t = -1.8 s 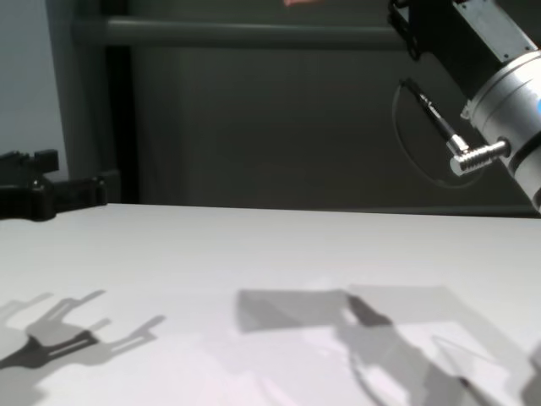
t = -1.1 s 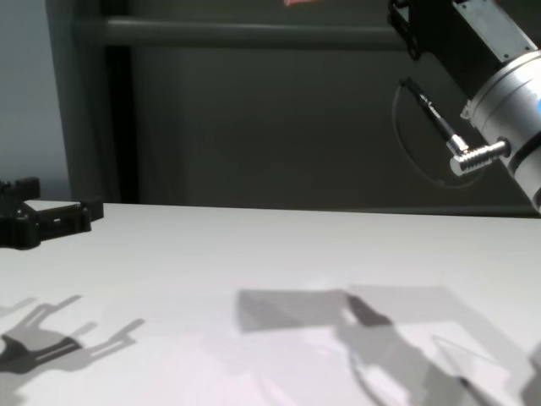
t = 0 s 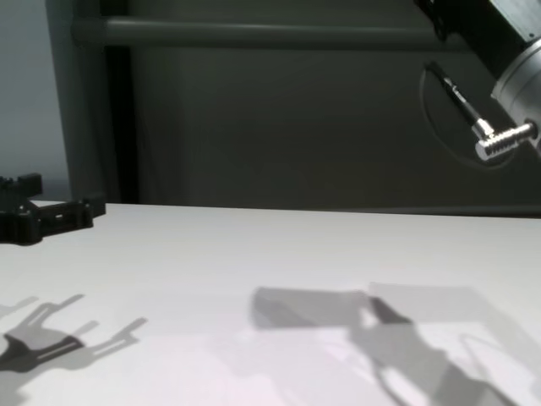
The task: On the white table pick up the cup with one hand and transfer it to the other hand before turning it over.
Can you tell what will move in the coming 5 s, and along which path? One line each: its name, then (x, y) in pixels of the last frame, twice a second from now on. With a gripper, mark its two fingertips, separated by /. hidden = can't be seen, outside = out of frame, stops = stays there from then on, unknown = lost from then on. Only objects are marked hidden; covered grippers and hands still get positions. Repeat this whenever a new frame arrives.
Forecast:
pink cup: hidden (333, 2) (328, 27) (327, 86) (327, 144) (332, 202) (337, 238) (342, 261) (345, 281) (345, 291) (341, 292)
robot's right gripper: outside outside outside (310, 6)/(351, 26) (305, 75)/(347, 81) (305, 137)/(347, 136) (303, 186)/(345, 177) (303, 213)/(343, 198) (306, 232)/(345, 216) (305, 246)/(344, 229) (302, 251)/(341, 235)

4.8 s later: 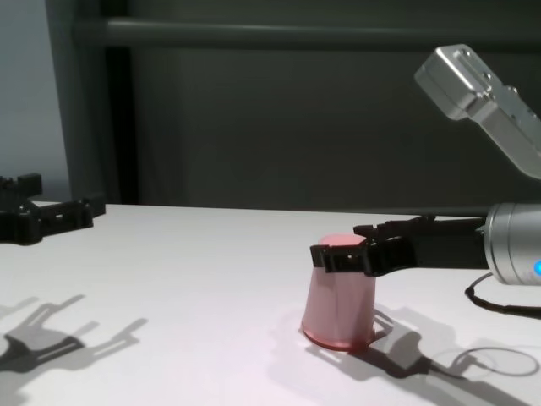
robot's right gripper: (303, 249)/(342, 233) (300, 254)/(342, 236) (297, 258)/(348, 236) (295, 255)/(349, 232) (291, 218)/(346, 196) (310, 152)/(369, 135) (369, 129)/(432, 117) (411, 146)/(476, 135) (437, 164)/(505, 155) (453, 176)/(522, 167) (453, 176)/(523, 168)

